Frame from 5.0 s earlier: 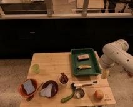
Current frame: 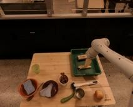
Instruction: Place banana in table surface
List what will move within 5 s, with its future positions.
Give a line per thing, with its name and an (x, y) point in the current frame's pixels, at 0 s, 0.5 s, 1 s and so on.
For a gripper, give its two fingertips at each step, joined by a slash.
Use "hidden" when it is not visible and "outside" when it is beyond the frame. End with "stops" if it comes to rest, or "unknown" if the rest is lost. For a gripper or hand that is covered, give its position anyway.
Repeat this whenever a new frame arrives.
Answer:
robot's right gripper: (85, 65)/(86, 54) (83, 65)/(84, 55) (82, 66)/(83, 55) (81, 66)/(83, 56) (83, 66)/(84, 55) (84, 68)/(84, 57) (86, 70)/(85, 59) (85, 71)/(84, 60) (85, 72)/(84, 61) (84, 71)/(83, 60) (83, 70)/(82, 60)

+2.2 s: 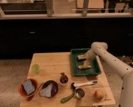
robot's right gripper: (83, 66)/(84, 56) (85, 68)/(85, 58) (86, 70)/(85, 60) (85, 72)/(84, 61) (84, 71)/(83, 61) (84, 70)/(83, 60) (83, 70)/(82, 60) (83, 69)/(82, 59) (82, 69)/(82, 59) (82, 68)/(82, 59) (82, 68)/(83, 58)

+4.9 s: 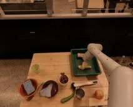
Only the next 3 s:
robot's right gripper: (82, 68)/(82, 58) (81, 68)/(83, 58) (81, 67)/(83, 58) (82, 68)/(84, 59) (83, 69)/(84, 61) (82, 66)/(83, 64) (83, 65)/(83, 64)

